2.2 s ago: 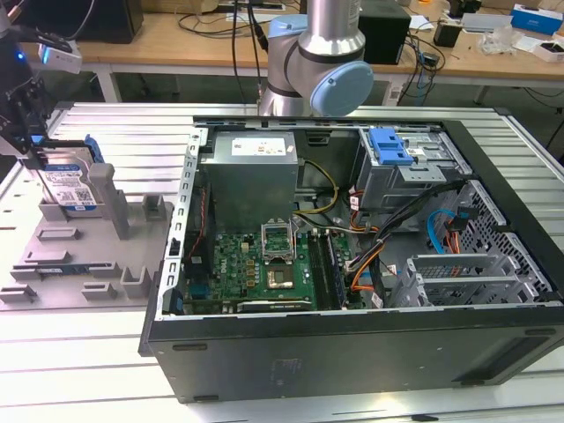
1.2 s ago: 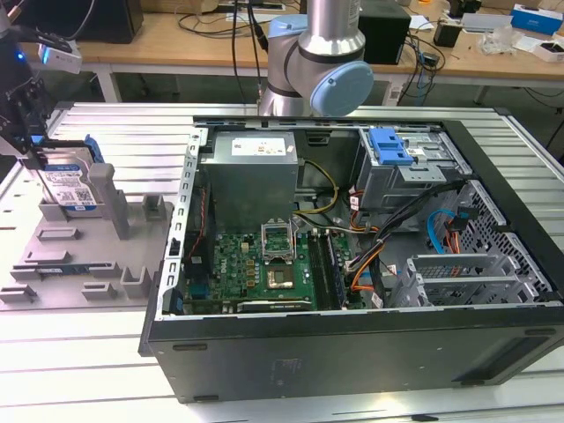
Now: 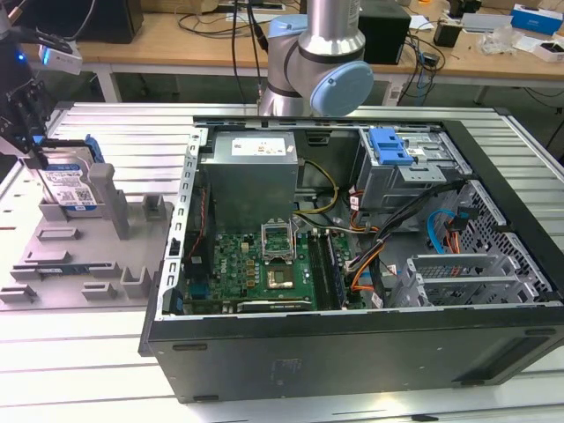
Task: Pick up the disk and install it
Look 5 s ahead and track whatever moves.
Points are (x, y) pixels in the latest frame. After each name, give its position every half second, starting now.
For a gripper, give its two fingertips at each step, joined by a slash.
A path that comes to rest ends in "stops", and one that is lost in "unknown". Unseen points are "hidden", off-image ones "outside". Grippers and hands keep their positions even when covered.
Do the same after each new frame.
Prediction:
hard disk in blue caddy: (69, 179) (69, 179) (69, 179) (68, 178) (66, 175) (64, 170) (61, 164) (58, 159) (55, 153) (52, 146) (49, 139)
gripper: (41, 157)/(34, 168) (41, 157)/(34, 168) (41, 157)/(34, 168) (40, 156)/(33, 167) (38, 152)/(30, 164) (35, 147)/(28, 158) (32, 141)/(24, 153) (29, 135)/(21, 147) (25, 128)/(17, 139) (21, 120)/(13, 131) (17, 112)/(9, 123)

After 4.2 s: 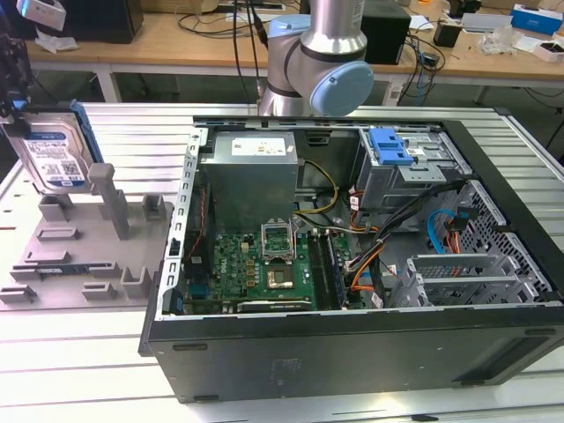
hard disk in blue caddy: (54, 151) (51, 143) (48, 136) (45, 129) (42, 122) (38, 113) (35, 106) (31, 96) (27, 87) (22, 77) (19, 71)
gripper: (24, 125)/(15, 136) (19, 116)/(11, 128) (16, 110)/(7, 121) (13, 102)/(4, 113) (8, 93)/outside (4, 83)/outside outside outside outside outside outside

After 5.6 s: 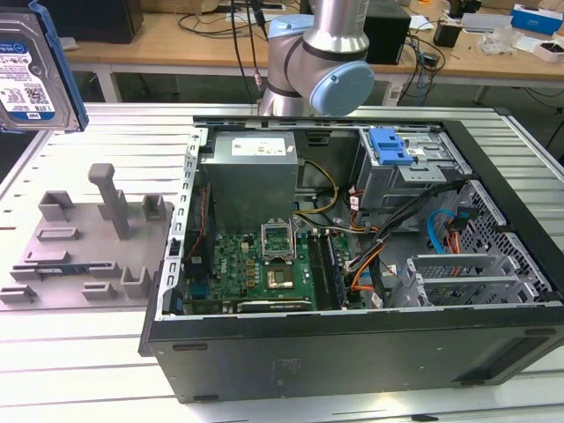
hard disk in blue caddy: (19, 71) (23, 71) (28, 72) (34, 73) (47, 76) (57, 78) (73, 81) (91, 85) (103, 87) (118, 91) (134, 95)
gripper: outside outside outside outside (11, 39)/(0, 48) (23, 41)/(12, 51) (38, 44)/(28, 54) (55, 47)/(46, 57) (69, 49)/(61, 60) (86, 53)/(78, 64) (101, 57)/(94, 69)

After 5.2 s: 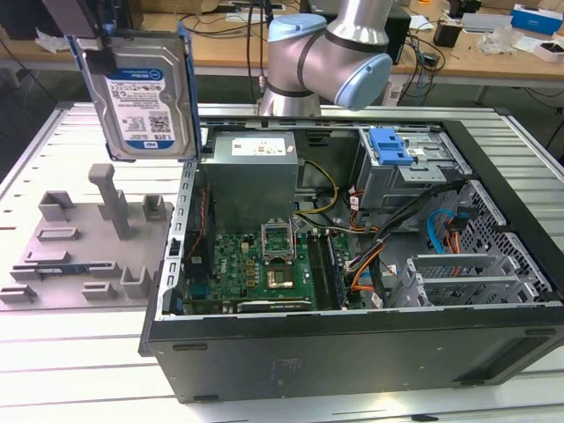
hard disk in blue caddy: (140, 97) (154, 101) (170, 107) (188, 114) (204, 120) (221, 125) (244, 132) (263, 137) (297, 146) (327, 153) (347, 158)
gripper: (110, 60)/(104, 72) (125, 65)/(119, 77) (139, 70)/(134, 82) (157, 76)/(153, 89) (173, 82)/(169, 96) (191, 88)/(188, 102) (213, 93)/(211, 108) (234, 99)/(233, 114) (265, 107)/(267, 123) (297, 114)/(301, 131) (324, 119)/(329, 137)

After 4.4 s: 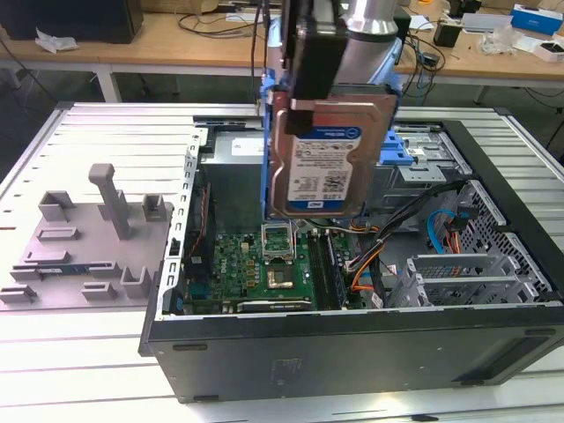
hard disk in blue caddy: (323, 152) (343, 157) (354, 160) (354, 160) (355, 161) (356, 164) (357, 167) (357, 168) (357, 168) (360, 169) (369, 170)
gripper: (288, 112)/(291, 129) (319, 119)/(324, 136) (325, 120)/(330, 137) (325, 120)/(330, 137) (325, 120)/(330, 137) (325, 123)/(331, 140) (326, 126)/(331, 145) (326, 128)/(331, 147) (326, 128)/(331, 147) (326, 128)/(331, 147) (334, 129)/(339, 148)

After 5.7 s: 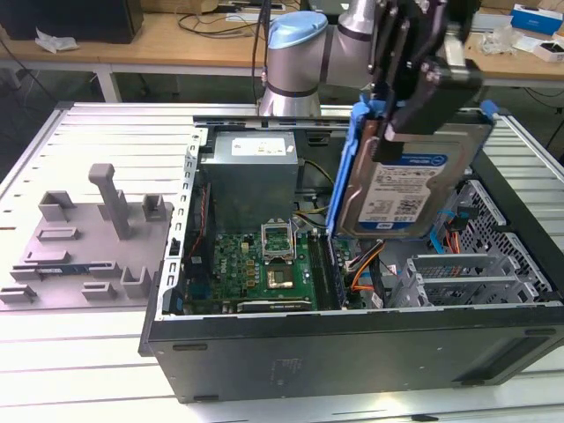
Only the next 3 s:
hard disk in blue caddy: (404, 175) (429, 180) (454, 185) (471, 188) (482, 190) (494, 192) (505, 194)
gripper: (377, 136)/(384, 156) (403, 142)/(412, 162) (426, 146)/(437, 167) (453, 150)/(465, 171) (474, 153)/(488, 174) (484, 154)/(498, 175) (491, 156)/(506, 176)

